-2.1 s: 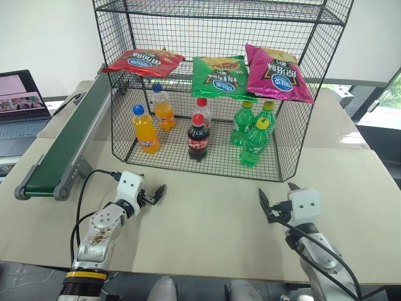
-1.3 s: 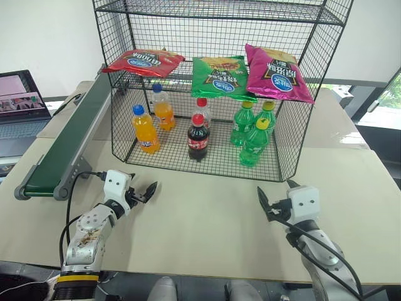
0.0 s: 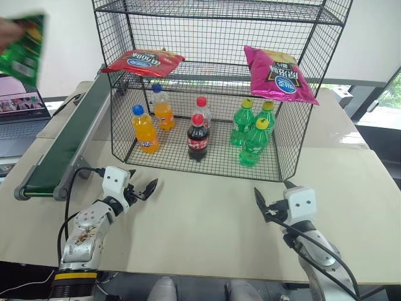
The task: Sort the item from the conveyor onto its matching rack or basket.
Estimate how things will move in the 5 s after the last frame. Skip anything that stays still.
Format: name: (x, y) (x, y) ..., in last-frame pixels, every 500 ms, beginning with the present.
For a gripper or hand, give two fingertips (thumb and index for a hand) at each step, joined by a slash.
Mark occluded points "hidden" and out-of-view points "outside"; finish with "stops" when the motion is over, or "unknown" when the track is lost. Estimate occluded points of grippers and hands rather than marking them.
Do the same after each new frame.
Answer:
green chip bag: (20, 50) (107, 75) (101, 87) (92, 99) (85, 115) (74, 133) (61, 157) (46, 185) (44, 189) (105, 131) (181, 59)
left gripper: (158, 179)/(135, 169) (155, 179)/(132, 170) (142, 173)/(124, 169) (79, 165)/(76, 174) (32, 180)/(34, 197) (30, 178)/(37, 200) (28, 179)/(35, 200) (30, 182)/(34, 204) (27, 194)/(29, 199) (84, 122)/(86, 126) (158, 35)/(160, 38)
right gripper: (254, 187)/(284, 181) (254, 187)/(282, 180) (246, 182)/(273, 171) (213, 163)/(230, 136) (195, 162)/(207, 129) (192, 162)/(205, 128) (192, 162)/(204, 127) (192, 165)/(203, 129) (192, 166)/(202, 129) (208, 143)/(228, 109) (229, 114)/(261, 84)
human hand: (25, 30)/(19, 36) (98, 82)/(94, 84) (80, 96)/(76, 100) outside outside outside outside outside outside outside outside

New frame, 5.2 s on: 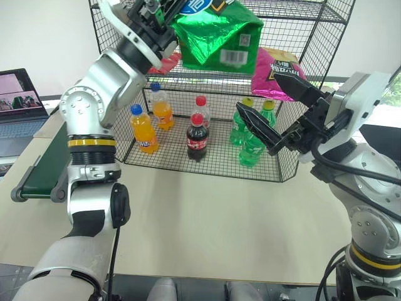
green chip bag: (212, 30) (197, 59) (202, 84) (201, 89) (206, 88) (210, 79) (213, 76) (214, 79) (208, 77) (203, 75) (202, 76)
red chip bag: (144, 63) (146, 67) (152, 66) (152, 65) (151, 62) (150, 61) (150, 61) (150, 61) (141, 63) (138, 64) (145, 65)
left gripper: (188, 0)/(189, 3) (194, 42)/(194, 47) (191, 77)/(191, 82) (185, 84)/(185, 89) (192, 83)/(192, 87) (199, 69)/(199, 74) (198, 54)/(199, 73) (209, 68)/(205, 94) (201, 67)/(192, 92) (179, 82)/(172, 99) (157, 130)/(143, 129)
right gripper: (237, 103)/(274, 74) (242, 104)/(280, 75) (241, 109)/(278, 80) (241, 112)/(277, 85) (241, 114)/(277, 87) (241, 116)/(277, 89) (241, 116)/(277, 89) (241, 116)/(277, 90) (242, 120)/(275, 95) (241, 129)/(272, 104) (245, 145)/(273, 122)

